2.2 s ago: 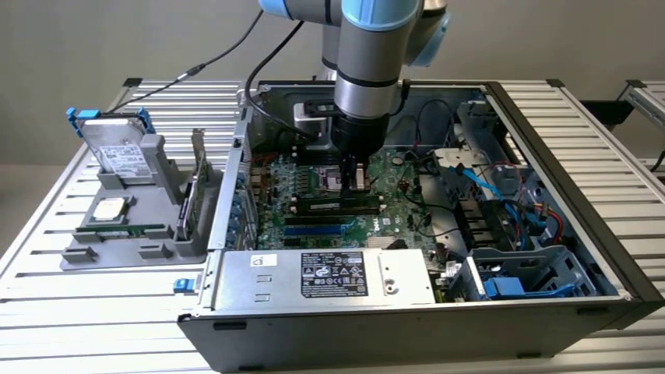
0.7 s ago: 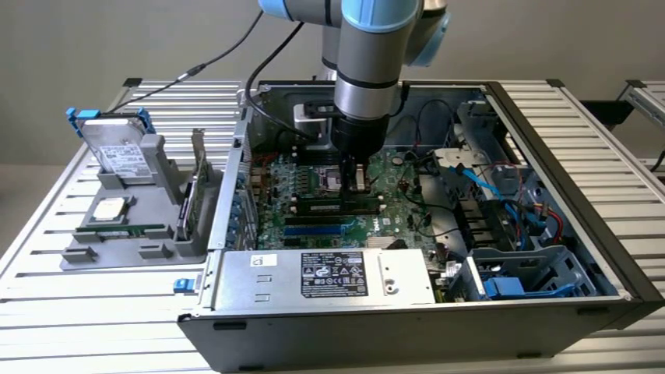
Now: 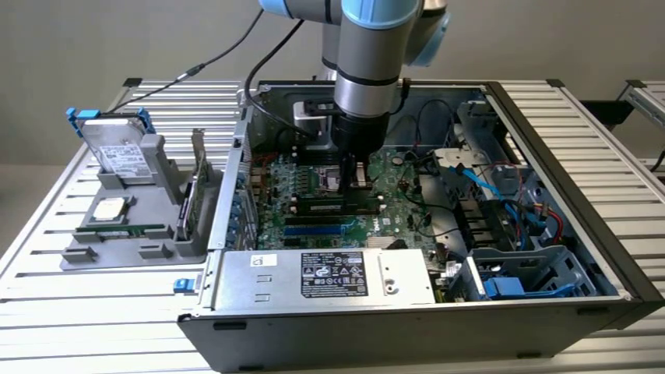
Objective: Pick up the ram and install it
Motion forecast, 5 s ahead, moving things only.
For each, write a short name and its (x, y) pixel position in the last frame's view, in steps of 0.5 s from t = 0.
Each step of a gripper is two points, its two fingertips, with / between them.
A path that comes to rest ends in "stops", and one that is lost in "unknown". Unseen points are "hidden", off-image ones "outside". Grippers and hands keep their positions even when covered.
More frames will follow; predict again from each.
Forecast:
gripper: (344, 194)/(347, 210) (344, 189)/(347, 204) (344, 182)/(347, 198) (344, 182)/(347, 198) (345, 186)/(347, 194) (346, 190)/(346, 191) (346, 190)/(346, 190) (346, 190)/(346, 190) (346, 190)/(346, 190) (353, 190)/(353, 190) (361, 189)/(361, 189)

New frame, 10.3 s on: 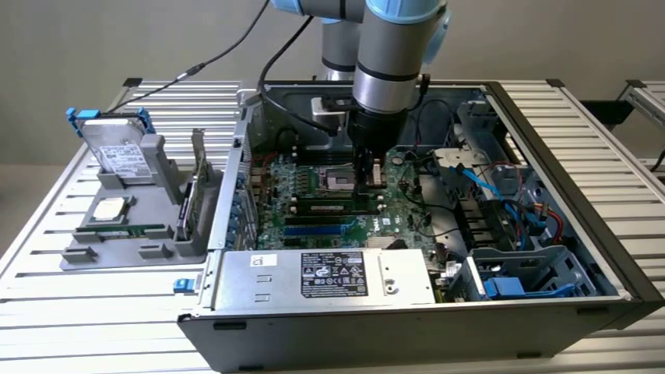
gripper: (359, 199)/(359, 199) (355, 198)/(355, 198) (350, 198)/(350, 199) (345, 199)/(345, 199) (340, 199)/(340, 199) (335, 200)/(335, 200) (331, 200)/(331, 200) stops

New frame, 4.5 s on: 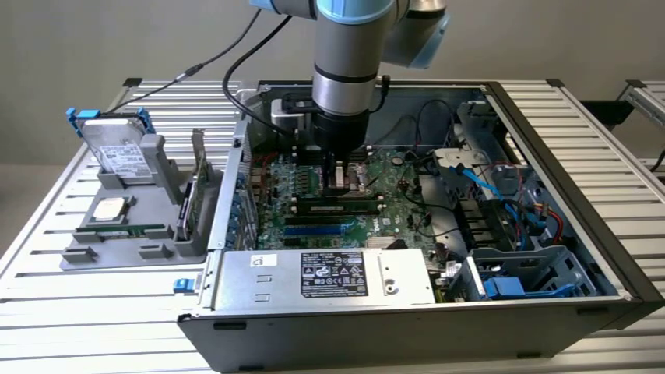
gripper: (328, 202)/(328, 202) (328, 202)/(328, 202) (328, 202)/(328, 202) (328, 198)/(328, 198) (333, 196)/(333, 196) (340, 194)/(340, 194) (346, 193)/(346, 193) stops

